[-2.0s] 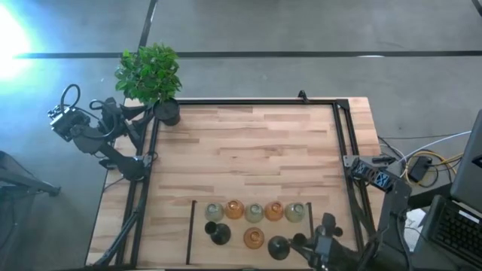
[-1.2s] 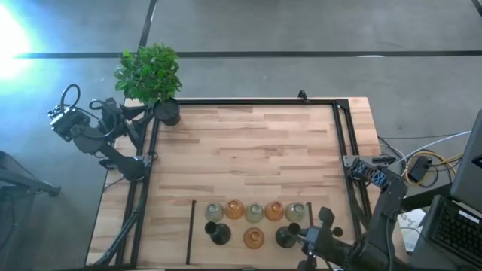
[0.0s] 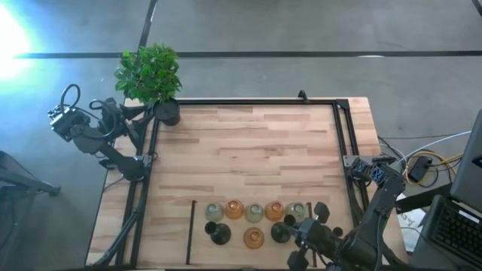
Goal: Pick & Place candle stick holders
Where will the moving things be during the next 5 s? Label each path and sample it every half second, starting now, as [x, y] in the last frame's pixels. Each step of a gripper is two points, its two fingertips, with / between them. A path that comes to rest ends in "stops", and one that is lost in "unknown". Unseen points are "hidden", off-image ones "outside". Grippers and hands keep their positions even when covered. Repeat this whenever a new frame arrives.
robot's right gripper: [283, 224]/[283, 223] [284, 224]/[284, 224] [285, 227]/[287, 222] [293, 228]/[298, 217] [317, 230]/[318, 224] [342, 248]/[343, 248] [354, 249]/[354, 249] [354, 248]/[354, 247] [345, 238]/[345, 238] [342, 232]/[342, 232] [346, 222]/[346, 222]

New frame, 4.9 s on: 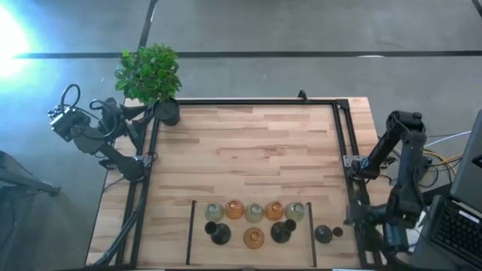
robot's right gripper: [345, 225]/[345, 225] [343, 218]/[343, 218] [348, 230]/[348, 230] [349, 231]/[349, 231] [348, 231]/[343, 226] [346, 233]/[338, 225] [344, 236]/[337, 227] [341, 238]/[335, 231] [333, 230]/[328, 223] [336, 234]/[331, 228] [335, 234]/[330, 229]

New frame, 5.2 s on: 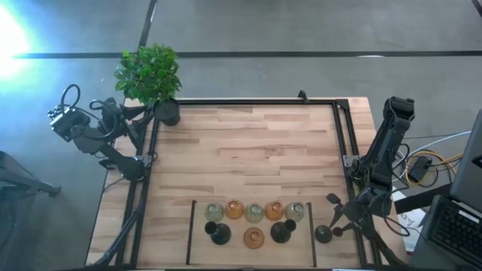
dark green candlestick holder: [328, 233] [328, 233] [328, 234] [336, 228] [344, 221] [338, 231] [328, 259] [315, 269] [290, 269] [263, 269] [258, 267]
robot's right gripper: [334, 236]/[329, 230] [332, 236]/[328, 232] [329, 234]/[329, 234] [335, 225]/[335, 224] [353, 211]/[353, 211] [342, 214]/[342, 214] [334, 253]/[334, 253] outside outside outside [258, 267]/[258, 267]

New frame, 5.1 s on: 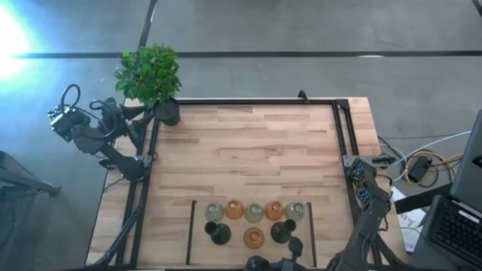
dark green candlestick holder: [258, 266] [258, 263] [257, 261] [257, 260] stops
robot's right gripper: [259, 265]/[259, 265] [258, 261]/[258, 261] [255, 257]/[255, 257] [254, 254]/[254, 254] [252, 255]/[252, 255] [251, 255]/[251, 255] [251, 255]/[251, 255] [252, 254]/[252, 254] stops

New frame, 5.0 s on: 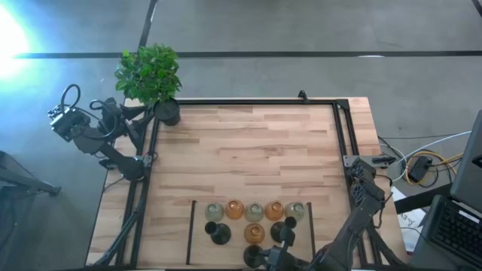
robot's right gripper: [251, 252]/[252, 251] [251, 253]/[252, 251] [250, 258]/[253, 250] [253, 265]/[257, 254] outside/[268, 261] outside outside outside [355, 246]/[355, 246] [354, 202]/[354, 202] [339, 194]/[339, 194]

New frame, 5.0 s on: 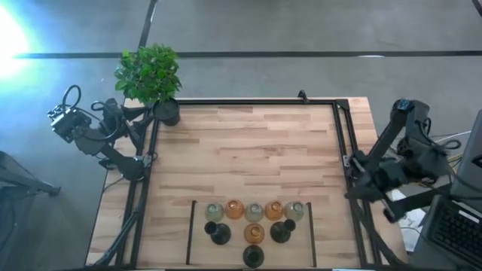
robot's left gripper: [152, 108]/[159, 116] [152, 108]/[159, 116] [152, 108]/[159, 116] [152, 108]/[159, 116] [152, 108]/[159, 116] [152, 108]/[159, 116] [152, 108]/[159, 116] [152, 108]/[159, 116] [157, 109]/[163, 116] [188, 139]/[188, 150] [189, 157]/[187, 168]
robot's right gripper: [342, 195]/[342, 195] [318, 183]/[318, 183] [298, 173]/[298, 173] [287, 160]/[287, 160] [287, 154]/[287, 154] [296, 161]/[296, 161] [303, 157]/[303, 157] stops

